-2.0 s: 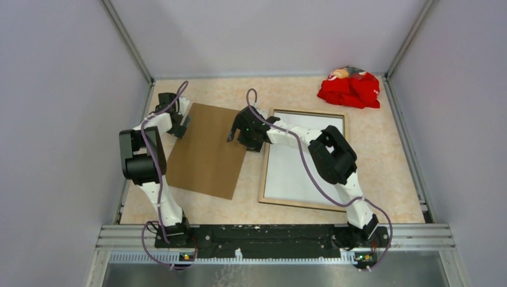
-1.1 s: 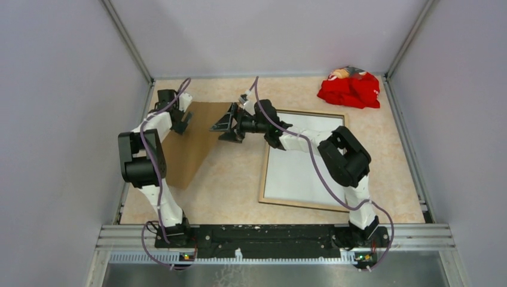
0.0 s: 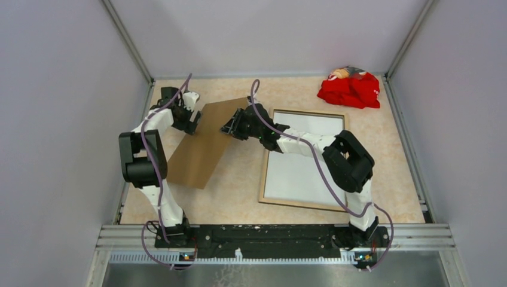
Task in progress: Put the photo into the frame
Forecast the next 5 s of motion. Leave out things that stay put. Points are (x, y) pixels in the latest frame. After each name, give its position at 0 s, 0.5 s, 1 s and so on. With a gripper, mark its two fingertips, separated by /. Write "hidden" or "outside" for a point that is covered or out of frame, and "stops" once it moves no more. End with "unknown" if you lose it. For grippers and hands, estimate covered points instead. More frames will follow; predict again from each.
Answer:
brown backing board: (206, 141) (223, 122) (247, 96) (248, 91) (243, 92) (238, 92) (250, 105) (251, 122) (249, 129) (253, 121) (259, 85)
robot's left gripper: (178, 125)/(195, 133) (190, 102)/(206, 112) (211, 114)/(218, 141) (212, 112)/(219, 136) (218, 121)/(220, 127) (213, 109)/(213, 109) (220, 112)/(220, 112) (222, 129)/(222, 129) (222, 130)/(222, 130) (214, 101)/(222, 128) (199, 81)/(218, 110)
robot's right gripper: (220, 130)/(223, 131) (235, 104)/(235, 105) (275, 83)/(276, 83) (273, 91)/(273, 91) (263, 94)/(263, 95) (267, 78)/(279, 86) (292, 118)/(304, 96) (273, 141)/(275, 117) (266, 133)/(266, 126) (261, 123)/(261, 122) (258, 75)/(259, 75)

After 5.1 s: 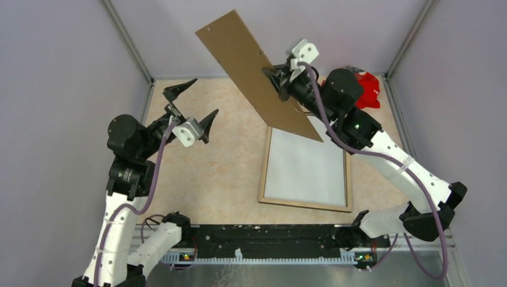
brown backing board: (260, 78) (307, 98) (308, 123) (309, 139) (308, 143) (307, 147) (307, 147) (306, 148) stops
robot's left gripper: (199, 79)/(218, 107) (215, 92)/(230, 113) (219, 104)/(233, 123) (221, 111)/(234, 129) (221, 111)/(233, 129) (221, 113)/(233, 132) stops
robot's right gripper: (264, 66)/(265, 66) (326, 74)/(326, 74) (336, 114)/(336, 114) (336, 112)/(336, 112) (333, 118)/(334, 118) (332, 123)/(332, 123) (331, 124)/(331, 124) (332, 124)/(332, 124) (331, 127)/(331, 127) (327, 129)/(333, 136) (320, 129)/(336, 136)

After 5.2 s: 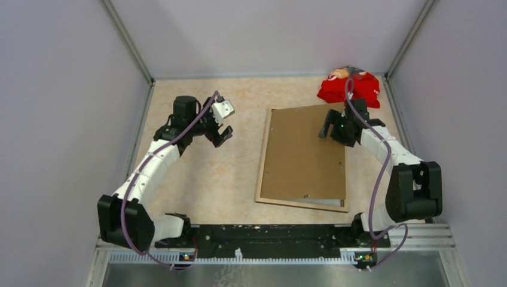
robot's left gripper: (220, 116)/(232, 135) (220, 118)/(232, 136) (221, 120)/(232, 138) (222, 123)/(233, 140) (243, 146)/(249, 154) (252, 156)/(257, 159) (257, 157)/(260, 159) stops
robot's right gripper: (320, 135)/(338, 142) (318, 136)/(340, 140) (320, 136)/(343, 138) (314, 132)/(337, 134) (280, 164)/(294, 167) (266, 167)/(275, 170) (264, 170)/(271, 172) (263, 171)/(269, 173) (262, 171)/(268, 173) (261, 170)/(266, 171) (259, 169)/(264, 170)

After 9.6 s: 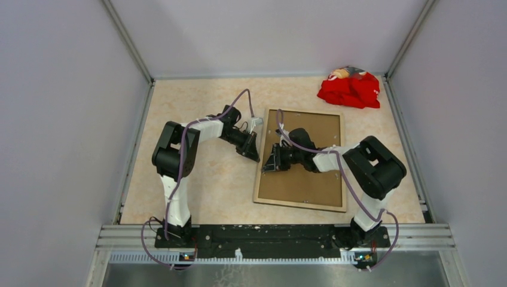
robot's left gripper: (260, 160)/(260, 161) (259, 160)/(260, 161) (259, 154)/(261, 155) (263, 137)/(265, 138) stops
robot's right gripper: (262, 169)/(264, 169) (261, 170)/(262, 170) (270, 150)/(275, 151) (276, 129)/(281, 131) (268, 128)/(272, 130) (266, 127)/(270, 128) (264, 127)/(267, 129) (268, 127)/(271, 129) (266, 128)/(269, 129) stops

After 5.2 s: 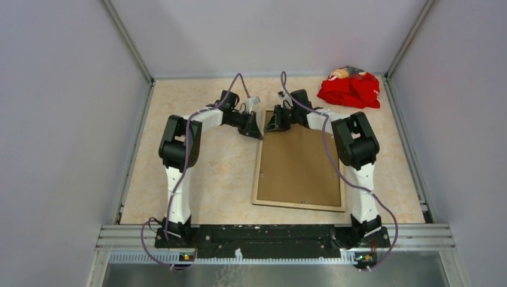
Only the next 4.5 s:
brown backing board: (300, 158) (296, 160) (295, 160) (294, 159) (275, 151) (268, 147) (268, 147) (272, 151) (285, 160) (288, 161)
wooden picture frame: (300, 159) (296, 161) (295, 161) (294, 160) (275, 151) (268, 148) (268, 148) (272, 151) (285, 160) (288, 162)
robot's left gripper: (262, 138)/(263, 138) (251, 140)/(252, 140) (244, 151)/(247, 153) (246, 165)/(248, 168) (248, 181)/(250, 186) (235, 147)/(238, 156) (211, 132)/(214, 134) (218, 138)/(219, 139) (230, 161)/(230, 161) (231, 162)/(231, 163)
robot's right gripper: (264, 131)/(265, 131) (251, 134)/(258, 135) (311, 107)/(325, 116) (315, 122)/(329, 132) (252, 102)/(266, 106) (258, 112)/(273, 116) (250, 124)/(264, 126) (244, 131)/(256, 134) (242, 145)/(253, 147) (234, 152)/(245, 154)

